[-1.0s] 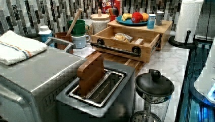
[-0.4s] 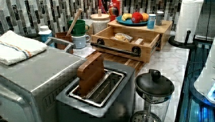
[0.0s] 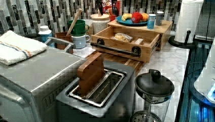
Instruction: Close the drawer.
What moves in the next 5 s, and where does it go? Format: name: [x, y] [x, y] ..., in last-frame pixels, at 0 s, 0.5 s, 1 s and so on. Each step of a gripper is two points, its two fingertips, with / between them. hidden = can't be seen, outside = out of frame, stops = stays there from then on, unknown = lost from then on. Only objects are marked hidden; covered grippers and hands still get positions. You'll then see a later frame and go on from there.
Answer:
wooden drawer with black handle: [125, 44] [125, 44] [125, 44] [125, 44] [125, 44] [125, 44] [126, 42] [129, 40] [131, 38] [134, 37] [135, 37]
black robot gripper: [102, 16]/[101, 14] [93, 24]/[108, 22] [100, 47]/[104, 45] [105, 52]/[106, 50] [106, 54]/[108, 53] [109, 52]/[110, 51] [111, 49]/[113, 48] [114, 46]/[115, 45] [118, 44]/[119, 43] [123, 41]/[124, 40] [125, 39]/[126, 38]

